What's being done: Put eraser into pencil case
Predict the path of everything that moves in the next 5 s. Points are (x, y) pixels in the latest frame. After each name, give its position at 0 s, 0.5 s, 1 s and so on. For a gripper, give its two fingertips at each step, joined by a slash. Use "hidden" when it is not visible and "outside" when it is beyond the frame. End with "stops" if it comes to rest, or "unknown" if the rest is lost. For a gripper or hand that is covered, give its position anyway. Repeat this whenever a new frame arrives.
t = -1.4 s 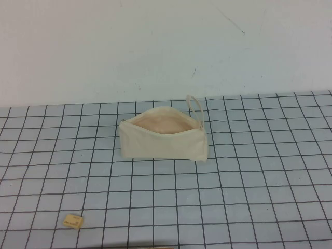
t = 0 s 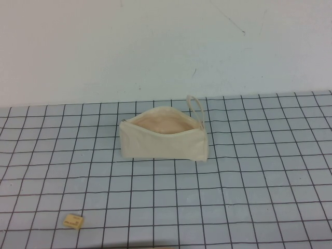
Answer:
small yellow eraser: (74, 222) (74, 222) (74, 222) (74, 222) (74, 222) (74, 222) (74, 222) (74, 222) (87, 182) hidden hidden
robot's left gripper: outside outside outside outside outside (33, 193)/(35, 193) (64, 207)/(92, 212) (67, 224)/(94, 227) (84, 196)/(99, 197) (136, 86)/(150, 86) (149, 97)/(158, 98)

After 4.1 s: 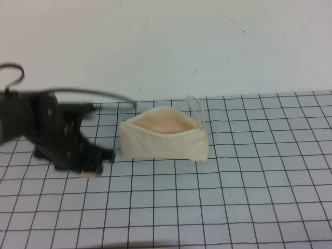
robot's left gripper: (92, 175)/(106, 175) (145, 93)/(158, 94) (146, 77)/(149, 77) (50, 16)/(50, 17) (11, 182)/(11, 182) outside outside outside outside outside outside

